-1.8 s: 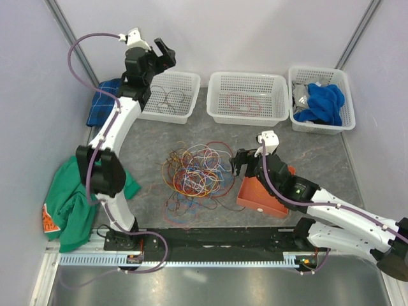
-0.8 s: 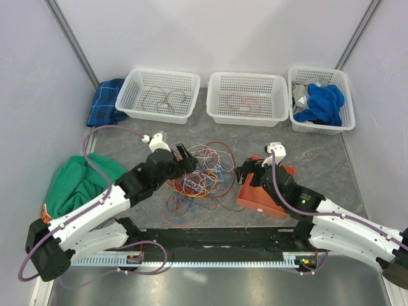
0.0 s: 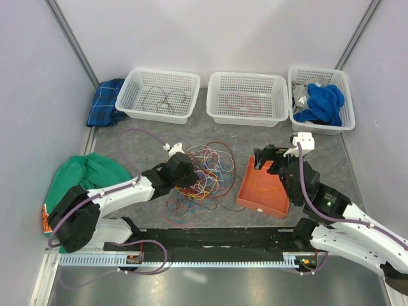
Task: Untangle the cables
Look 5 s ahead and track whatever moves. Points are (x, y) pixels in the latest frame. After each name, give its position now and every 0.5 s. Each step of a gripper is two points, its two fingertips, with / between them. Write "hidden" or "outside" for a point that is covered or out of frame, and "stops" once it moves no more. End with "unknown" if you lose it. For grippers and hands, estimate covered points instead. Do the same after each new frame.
tangle of multicoloured cables: (198, 179) (200, 178) (200, 176) (199, 177) (198, 178) (199, 178) (208, 171) (211, 172) (210, 173) (209, 175) (207, 179)
thick red cable: (205, 171) (207, 168) (205, 163) (205, 163) (205, 163) (205, 162) (217, 143) (222, 134) (221, 138) (220, 141) (224, 138)
thick yellow cable: (193, 181) (199, 178) (196, 175) (196, 176) (196, 177) (197, 176) (206, 168) (210, 170) (207, 172) (206, 176) (204, 182)
thin yellow cable: (188, 170) (194, 170) (194, 170) (194, 172) (194, 173) (196, 172) (204, 165) (206, 164) (205, 166) (203, 169) (200, 174)
robot's left gripper: (197, 178)/(197, 178) (201, 155)/(201, 155) (202, 141)/(202, 141) (208, 146)/(208, 146) (210, 148)/(210, 148) (205, 148)/(212, 148) (161, 144)/(179, 140) (179, 144)/(191, 147) (195, 133)/(207, 138) (201, 134)/(201, 134) (160, 149)/(160, 149)
robot's right gripper: (256, 149)/(279, 149) (231, 159)/(251, 154) (218, 164)/(231, 155) (207, 162)/(212, 157) (200, 160)/(205, 155) (204, 156)/(204, 156) (223, 113)/(223, 113) (221, 111)/(221, 111) (217, 121)/(217, 121) (221, 123)/(221, 123) (235, 116)/(235, 116)

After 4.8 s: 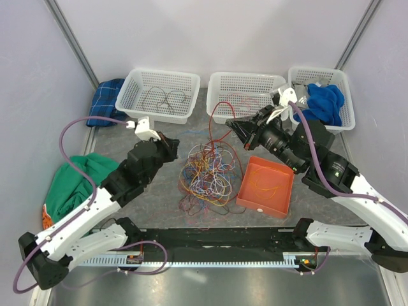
tangle of multicoloured cables: (208, 177) (205, 182) stops
thick red cable: (220, 142) (232, 129) (243, 119) (236, 120) (235, 123) (230, 123) (212, 111) (203, 118) (203, 117) (198, 121) (212, 111)
thick yellow cable: (205, 180) (204, 187) (203, 189) stops
thin yellow cable: (201, 172) (198, 178) stops
robot's left gripper: (177, 140)/(177, 140) (157, 173)/(157, 173) (156, 182)/(171, 171) (183, 156)/(195, 156) (204, 162)/(218, 165) (210, 140)/(210, 140) (181, 67)/(181, 67) (198, 37)/(198, 37) (206, 31)/(206, 31) (209, 32)/(209, 32) (190, 46)/(190, 46)
robot's right gripper: (229, 120)/(229, 120) (253, 101)/(253, 101) (268, 81)/(268, 81) (259, 85)/(259, 85) (251, 93)/(251, 93) (263, 101)/(263, 101) (256, 114)/(256, 114) (221, 134)/(221, 134) (209, 141)/(216, 135) (195, 141)/(205, 135) (214, 111)/(214, 111)

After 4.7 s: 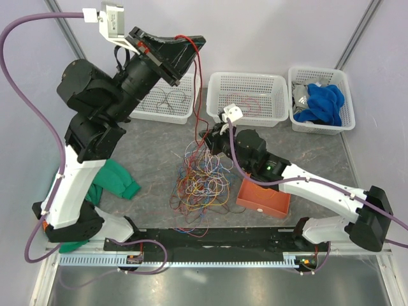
thick red cable: (196, 123) (226, 99) (233, 82) (239, 60) (241, 53) (240, 56) (235, 78) (240, 97) (246, 104) stops
robot's left gripper: (203, 37)/(203, 37) (186, 57)/(186, 57) (190, 64)/(190, 64) (199, 46)/(199, 46) (217, 32)/(217, 32) (217, 43)/(217, 43) (222, 69)/(225, 68) (218, 79)/(234, 77) (208, 78)/(228, 75) (184, 112)/(204, 107) (172, 138)/(193, 134)
robot's right gripper: (203, 132)/(203, 132) (248, 71)/(248, 71) (267, 45)/(267, 45) (284, 5)/(284, 5) (277, 3)/(277, 3) (273, 24)/(273, 24) (254, 58)/(270, 64) (259, 80)/(277, 87) (247, 89)/(266, 96) (216, 157)/(234, 154) (207, 176)/(223, 172)

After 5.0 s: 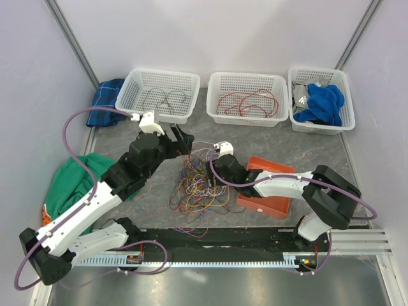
tangle of multicoloured cables: (201, 184) (185, 191) (192, 182) (198, 177) (200, 177) (200, 177) (200, 177) (200, 177) (200, 179) (198, 180) (196, 182)
thick yellow cable: (203, 191) (188, 194) (195, 179) (202, 167) (206, 167) (207, 167) (208, 166) (209, 165) (208, 166) (205, 153) (205, 149)
thin yellow cable: (196, 182) (180, 189) (186, 180) (191, 176) (192, 176) (193, 176) (193, 176) (193, 176) (192, 177) (190, 178) (188, 178)
robot's left gripper: (172, 140)/(192, 136) (162, 153)/(181, 149) (162, 153)/(181, 149) (174, 150)/(191, 149) (179, 144)/(195, 143) (195, 141)/(209, 142) (205, 138)/(216, 139) (200, 146)/(211, 145) (217, 140)/(217, 140) (206, 111)/(206, 111) (204, 96)/(204, 96)
robot's right gripper: (208, 177)/(222, 173) (197, 177)/(197, 177) (206, 147)/(206, 147) (217, 143)/(217, 143) (224, 145)/(224, 145) (221, 152)/(221, 152) (220, 153)/(220, 153) (220, 154)/(220, 154) (217, 155)/(217, 155) (220, 154)/(239, 145) (207, 158)/(221, 149)

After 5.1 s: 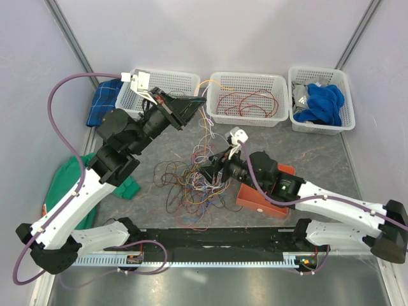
thick yellow cable: (205, 149) (204, 149) (219, 137) (216, 118) (216, 116) (217, 113) (214, 126) (230, 130) (259, 156) (269, 158) (271, 169)
robot's left gripper: (205, 97)/(205, 97) (201, 97)/(201, 97) (163, 129)/(182, 126) (180, 139)/(196, 144) (203, 147)/(210, 152) (191, 118)/(191, 118) (191, 90)/(191, 90) (217, 112)/(217, 112) (260, 153)/(260, 153) (269, 149)/(269, 149) (272, 148)/(272, 148)
robot's right gripper: (198, 167)/(210, 157) (199, 163)/(199, 163) (235, 99)/(235, 99) (233, 91)/(233, 91) (235, 90)/(235, 90) (257, 107)/(257, 107) (230, 136)/(230, 136) (241, 136)/(241, 136) (273, 154)/(273, 154) (280, 164)/(280, 164) (276, 173)/(276, 173)

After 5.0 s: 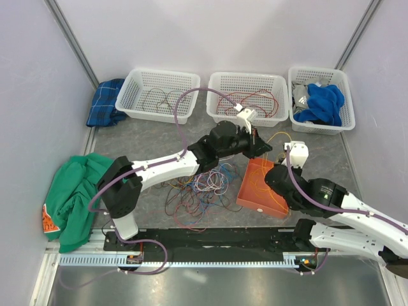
thick yellow cable: (271, 169) (267, 175) (268, 188) (272, 194) (272, 194) (270, 194) stops
thin yellow cable: (182, 178) (182, 178) (182, 178) (182, 178) (182, 178) (182, 178) (182, 178) (182, 177) (185, 152) (198, 128) (209, 109)
robot's left gripper: (271, 148)/(271, 148) (264, 149)/(264, 149) (264, 165)/(264, 165) (252, 174)/(255, 176) (236, 158)/(257, 169) (179, 161)/(200, 160) (173, 170)/(190, 167) (182, 169)/(182, 169) (184, 128)/(184, 128) (209, 80)/(209, 80) (216, 58)/(216, 58)
robot's right gripper: (276, 173)/(276, 173) (268, 183)/(268, 183) (266, 169)/(283, 171) (270, 161)/(287, 163) (270, 158)/(286, 161) (248, 169)/(263, 168) (243, 170)/(257, 169) (243, 170)/(257, 169) (245, 169)/(258, 168) (255, 161)/(269, 160) (255, 161)/(268, 159)

